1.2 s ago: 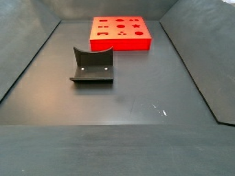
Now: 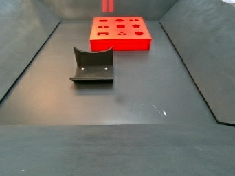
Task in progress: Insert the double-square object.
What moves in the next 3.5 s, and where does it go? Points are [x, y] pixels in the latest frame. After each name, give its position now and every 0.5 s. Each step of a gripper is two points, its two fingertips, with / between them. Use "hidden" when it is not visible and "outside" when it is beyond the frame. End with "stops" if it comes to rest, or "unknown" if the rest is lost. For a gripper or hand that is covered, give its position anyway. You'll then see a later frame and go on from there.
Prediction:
red double-square peg: [108, 0] [105, 2] [104, 5] [102, 7] [99, 12] [100, 16] [102, 20] [102, 23]
robot gripper: outside outside outside outside [92, 3]/[105, 2] [93, 8]/[106, 7] [94, 13]/[107, 12] [95, 16]/[108, 15]

